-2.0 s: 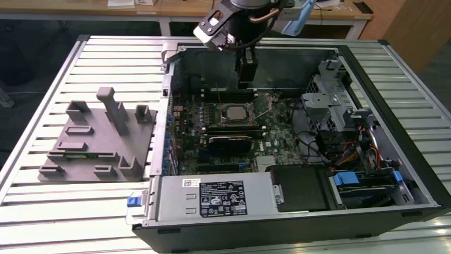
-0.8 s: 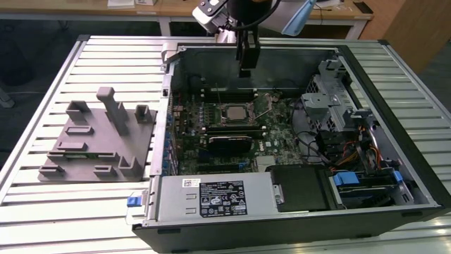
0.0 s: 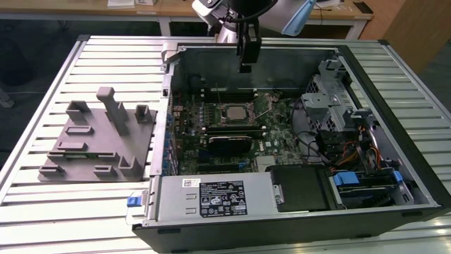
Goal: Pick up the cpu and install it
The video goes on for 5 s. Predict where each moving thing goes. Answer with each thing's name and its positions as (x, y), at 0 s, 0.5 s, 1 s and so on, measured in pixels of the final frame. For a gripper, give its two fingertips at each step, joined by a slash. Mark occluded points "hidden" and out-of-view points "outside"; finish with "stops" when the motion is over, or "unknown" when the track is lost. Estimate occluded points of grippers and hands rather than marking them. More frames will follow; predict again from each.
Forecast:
gripper: (244, 76)/(241, 60) (244, 73)/(242, 57) (245, 70)/(242, 54) (245, 67)/(242, 51) (246, 64)/(243, 48) (246, 60)/(243, 44) (246, 63)/(243, 47) (245, 67)/(242, 51) (245, 70)/(242, 54) stops

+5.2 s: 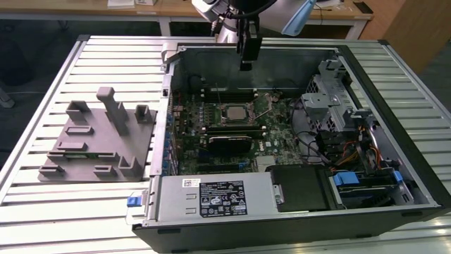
gripper: (244, 74)/(242, 58) (244, 74)/(241, 58) (244, 75)/(241, 59) (244, 75)/(241, 59) (244, 75)/(241, 59) (243, 82)/(240, 65) (243, 82)/(240, 66) stops

